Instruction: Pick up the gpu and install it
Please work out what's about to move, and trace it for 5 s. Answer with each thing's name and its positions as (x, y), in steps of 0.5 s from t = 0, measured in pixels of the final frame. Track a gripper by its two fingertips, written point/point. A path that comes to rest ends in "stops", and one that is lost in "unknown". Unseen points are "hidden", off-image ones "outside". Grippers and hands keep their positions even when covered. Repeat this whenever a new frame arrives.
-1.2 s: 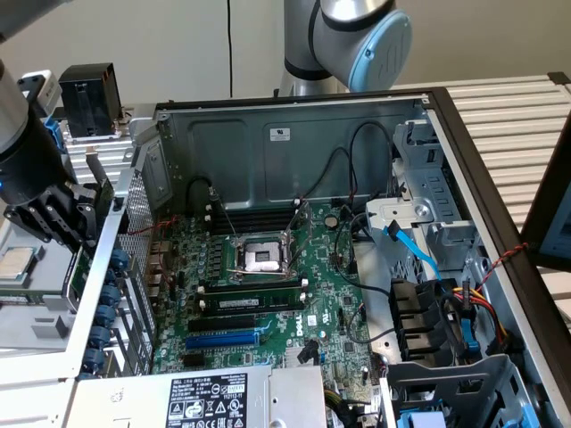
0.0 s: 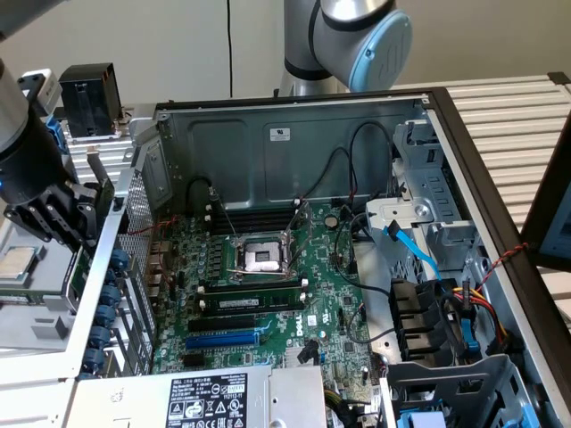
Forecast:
green graphics card with black fan: (93, 243) (93, 243) (93, 243) (93, 243) (93, 243) (90, 238) (87, 231) (84, 225) (80, 216) (75, 202) (69, 188)
black two-finger gripper: (86, 253)/(95, 253) (85, 253)/(94, 253) (85, 253)/(94, 253) (85, 253)/(94, 253) (85, 253)/(94, 253) (82, 249)/(92, 249) (80, 243)/(89, 243) (77, 237)/(86, 237) (73, 228)/(83, 228) (67, 214)/(77, 214) (62, 200)/(72, 200)

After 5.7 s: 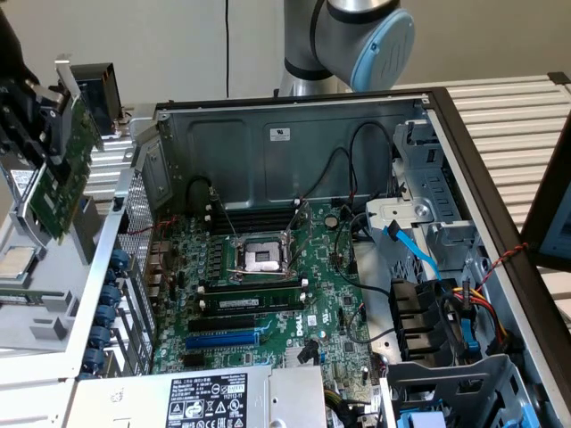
green graphics card with black fan: (61, 167) (54, 151) (49, 138) (45, 125) (45, 109) (48, 99) (50, 92) (56, 87) (66, 85) (82, 83) (101, 81)
black two-finger gripper: (53, 178)/(63, 178) (45, 163)/(56, 163) (40, 149)/(51, 149) (36, 136)/(47, 136) (36, 121)/(48, 121) (39, 111)/(52, 111) (42, 103)/(54, 103) (47, 98)/(60, 98) (58, 95)/(71, 95) (74, 92)/(87, 92) (93, 88)/(106, 88)

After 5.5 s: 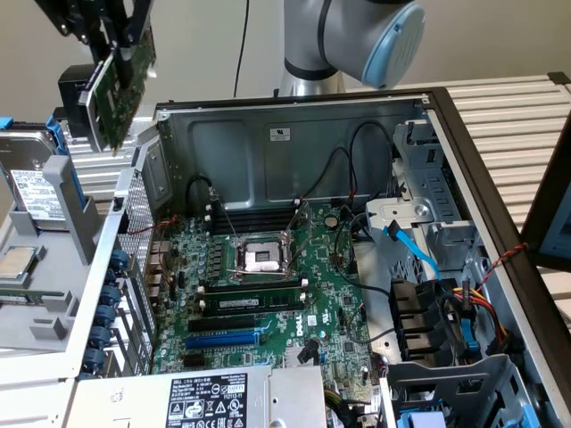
green graphics card with black fan: (120, 78) (138, 79) (156, 80) (175, 81) (185, 81) (196, 80) (206, 79) (214, 78) (230, 77) (247, 76) (266, 74)
black two-finger gripper: (112, 85)/(126, 84) (132, 84)/(146, 83) (150, 84)/(165, 83) (169, 84)/(184, 83) (179, 83)/(194, 82) (189, 82)/(205, 81) (199, 81)/(215, 80) (206, 80)/(223, 79) (221, 78)/(239, 78) (239, 77)/(257, 77) (258, 75)/(277, 76)

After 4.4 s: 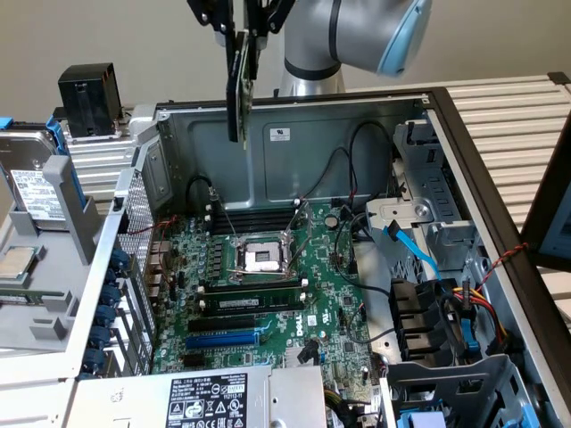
green graphics card with black fan: (244, 76) (263, 75) (272, 74) (274, 74) (274, 74) (274, 74) (274, 74) (273, 75) (271, 75) stops
black two-finger gripper: (236, 78)/(253, 78) (255, 76)/(273, 76) (263, 75)/(282, 76) (265, 75)/(285, 76) (265, 75)/(285, 76) (265, 75)/(285, 76) (264, 76)/(284, 76) (263, 76)/(283, 75) (263, 78)/(282, 75) stops

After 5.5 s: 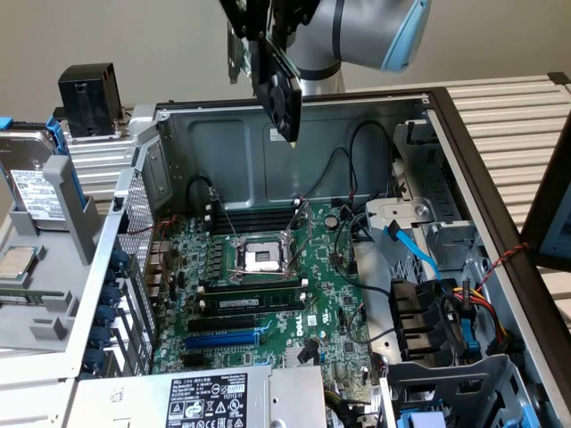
black two-finger gripper: (260, 84)/(277, 78) (259, 85)/(275, 78) (257, 86)/(273, 79) (256, 87)/(271, 80) (255, 88)/(268, 80) (255, 89)/(267, 81) (256, 90)/(266, 82) (258, 91)/(267, 83) (260, 93)/(269, 84) (263, 95)/(270, 85) (266, 97)/(271, 87)

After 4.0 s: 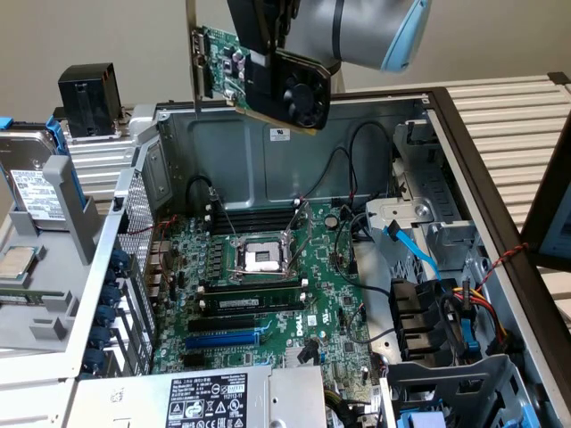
green graphics card with black fan: (259, 81) (260, 83) (260, 85) (261, 87) (261, 89) (261, 90) (261, 92) (260, 97) (258, 111) (256, 119) (254, 127)
black two-finger gripper: (260, 93)/(269, 84) (263, 95)/(270, 85) (266, 97)/(271, 87) (268, 99)/(272, 89) (269, 100)/(272, 91) (269, 102)/(272, 92) (270, 104)/(271, 94) (269, 110)/(269, 100) (266, 124)/(266, 114) (265, 133)/(265, 123) (265, 140)/(265, 130)

